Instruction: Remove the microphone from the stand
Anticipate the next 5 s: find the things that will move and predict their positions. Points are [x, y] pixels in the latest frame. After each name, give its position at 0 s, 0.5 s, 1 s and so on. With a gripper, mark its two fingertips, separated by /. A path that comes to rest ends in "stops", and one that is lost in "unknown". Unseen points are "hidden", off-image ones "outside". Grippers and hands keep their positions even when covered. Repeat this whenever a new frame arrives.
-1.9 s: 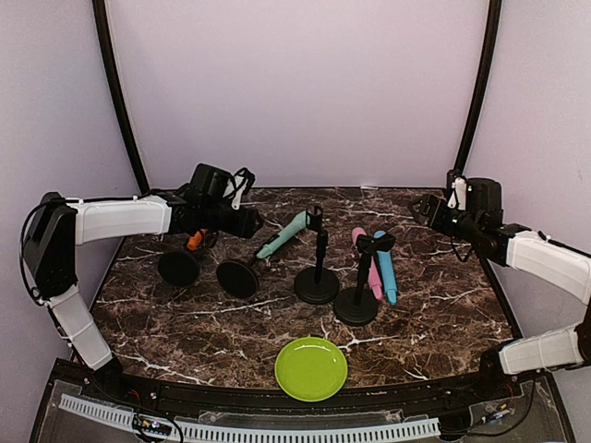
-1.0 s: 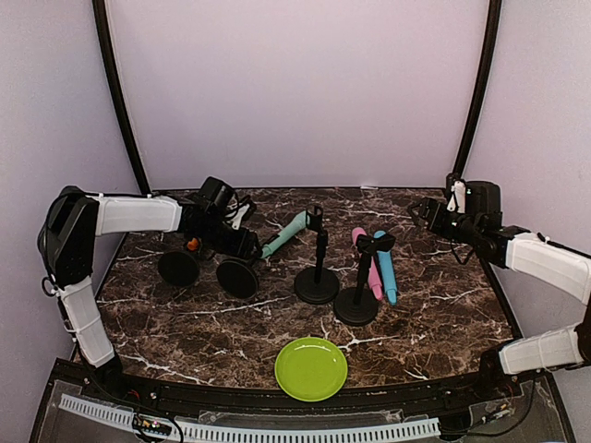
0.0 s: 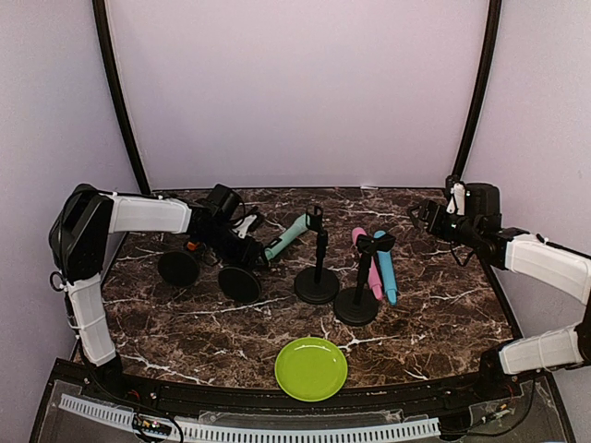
mint green microphone: [288, 237] [294, 241] [297, 243] [296, 240] [290, 238] [291, 236] [291, 222] [290, 189] [307, 179] [317, 166] [327, 165]
black microphone stand: [247, 276] [249, 277] [247, 276] [245, 273] [240, 269] [240, 267] [235, 258] [232, 239] [239, 238] [251, 235] [264, 234]
left gripper: [267, 258]/[256, 268] [268, 262]/[259, 269] [267, 264]/[258, 270] [260, 262]/[252, 267] [255, 258]/[249, 263] [256, 256]/[249, 261] [253, 246]/[246, 253] [245, 224]/[240, 232] [253, 221]/[247, 229] [263, 216]/[257, 223] [275, 216]/[270, 224]
right gripper: [407, 210]/[417, 206] [410, 210]/[420, 206] [419, 207]/[430, 204] [427, 204]/[437, 202] [428, 205]/[438, 203] [434, 204]/[443, 202] [434, 204]/[443, 202] [428, 199]/[439, 198] [395, 176]/[410, 181] [342, 162]/[361, 168] [313, 150]/[336, 158]

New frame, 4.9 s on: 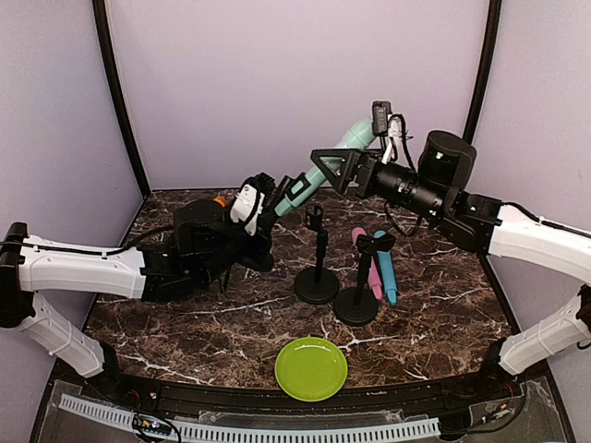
mint green microphone: [326, 166] [330, 160] [329, 158] [309, 188] [301, 203] [301, 206] [302, 208] [307, 212] [308, 215] stops
black microphone stand: [262, 235] [268, 232] [275, 240] [289, 279] [296, 298] [300, 302] [298, 302] [293, 301] [288, 300] [282, 297] [278, 292]
left gripper: [274, 217]/[269, 225] [279, 212]/[273, 221] [282, 215]/[278, 233] [264, 230]/[276, 257] [276, 243]/[284, 267] [285, 255]/[287, 268] [286, 260]/[287, 268] [285, 261]/[286, 268] [283, 261]/[284, 267] stops
right gripper: [311, 154]/[334, 162] [318, 137]/[342, 148] [315, 139]/[339, 150] [289, 176]/[310, 173] [281, 194]/[299, 184] [280, 197]/[297, 186] [284, 195]/[303, 183] [296, 187]/[318, 173] [298, 181]/[323, 171] [291, 179]/[319, 176] [288, 175]/[316, 177]

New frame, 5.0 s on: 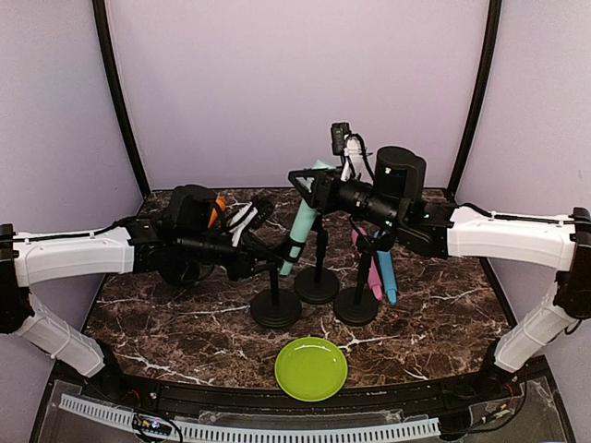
mint green microphone: [305, 217] [311, 216] [314, 215] [315, 212] [317, 211] [319, 211] [319, 211] [321, 212] [324, 211] [327, 210] [328, 209]
left gripper: [280, 258]/[280, 265] [283, 258]/[283, 264] [284, 256]/[283, 262] [284, 252]/[283, 259] [285, 252]/[284, 259] [286, 252]/[285, 259] stops
right gripper: [288, 174]/[316, 176] [295, 176]/[318, 172] [300, 175]/[322, 170] [303, 170]/[325, 168] [305, 170]/[327, 167] [307, 170]/[329, 167] [310, 170]/[332, 168] [312, 171]/[333, 169] [314, 171]/[336, 168] [318, 169]/[339, 167] [320, 168]/[341, 166]

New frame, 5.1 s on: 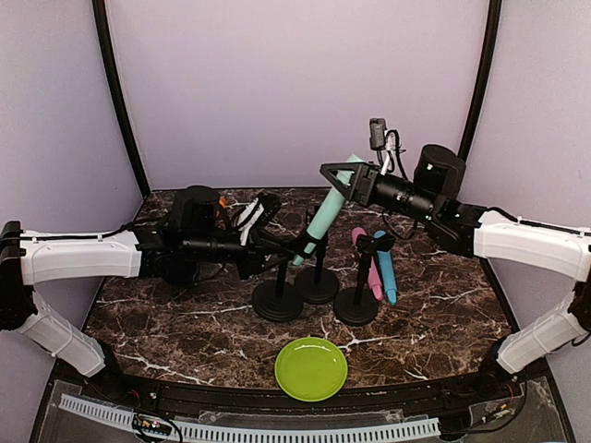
mint green microphone: [329, 209] [335, 210] [339, 204] [359, 190] [393, 181] [432, 208] [424, 262] [414, 273] [408, 276] [404, 279] [401, 280]
black microphone stand: [282, 284] [284, 287] [280, 286] [270, 285] [263, 276] [261, 261] [276, 243] [293, 238] [296, 241] stops
left gripper: [291, 251]/[290, 258] [292, 254]/[292, 260] [289, 254]/[288, 260] [279, 254]/[278, 261] [270, 248]/[268, 254] [267, 232]/[265, 238] [282, 216]/[280, 222] [297, 212]/[296, 219] [299, 214]/[299, 221] [294, 205]/[301, 218] [283, 194]/[294, 207]
right gripper: [320, 168]/[342, 166] [326, 171]/[348, 167] [333, 165]/[354, 163] [356, 149]/[377, 153] [390, 142]/[411, 147] [427, 171]/[447, 174] [417, 225]/[434, 224] [406, 238]/[424, 236] [400, 244]/[418, 242] [394, 247]/[412, 241] [389, 247]/[405, 235]

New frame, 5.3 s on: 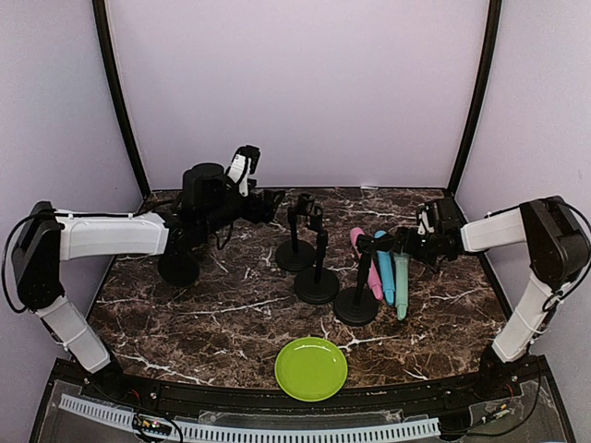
orange microphone: hidden [207, 222] [207, 222] [207, 222] [207, 222] [211, 223] [215, 225] stops
left gripper: [272, 190]/[284, 196] [230, 193]/[233, 205] [201, 205]/[200, 219] [199, 223]/[197, 237] [200, 233]/[185, 245] [192, 243]/[182, 249] [193, 245]/[184, 250] [194, 231]/[187, 242] [203, 234]/[192, 246] [204, 244]/[190, 251] [203, 251]/[193, 256]
right gripper: [388, 246]/[402, 232] [398, 227]/[410, 218] [410, 211]/[422, 206] [416, 205]/[428, 201] [412, 207]/[425, 204] [412, 208]/[425, 204] [414, 207]/[426, 203] [418, 205]/[430, 202] stops

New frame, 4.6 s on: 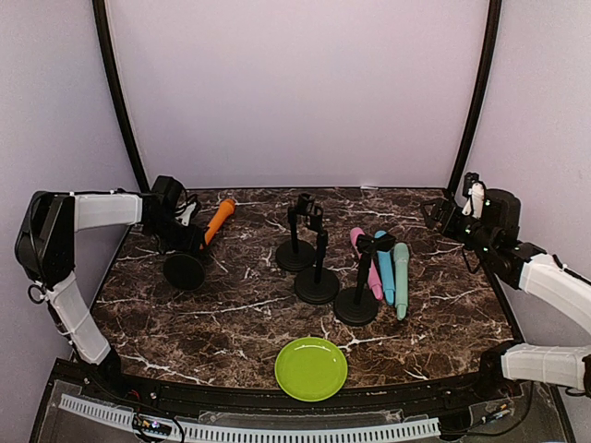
orange microphone: [215, 225] [219, 227] [226, 224] [222, 207] [231, 175] [267, 159] [304, 167] [318, 172] [322, 176] [323, 182] [320, 189]
black microphone stand: [187, 266] [187, 268] [182, 267] [178, 259] [186, 240] [214, 235] [245, 246] [259, 252] [269, 256] [280, 261] [288, 269]
left gripper: [204, 246]/[190, 252] [202, 252]/[194, 256] [200, 253]/[192, 257] [195, 244]/[189, 249] [201, 223]/[196, 230] [230, 216]/[225, 223] [262, 226]/[256, 233] [275, 232]/[270, 240] [280, 234]/[276, 246] [280, 236]/[279, 253] [270, 229]/[284, 250]
right gripper: [420, 205]/[432, 202] [420, 206]/[432, 202] [419, 207]/[431, 203] [420, 206]/[432, 203] [423, 196]/[436, 196] [397, 177]/[412, 184] [354, 166]/[374, 173] [322, 160]/[346, 166] [311, 158]/[335, 165] [313, 162]/[336, 167] [311, 168]/[334, 172]

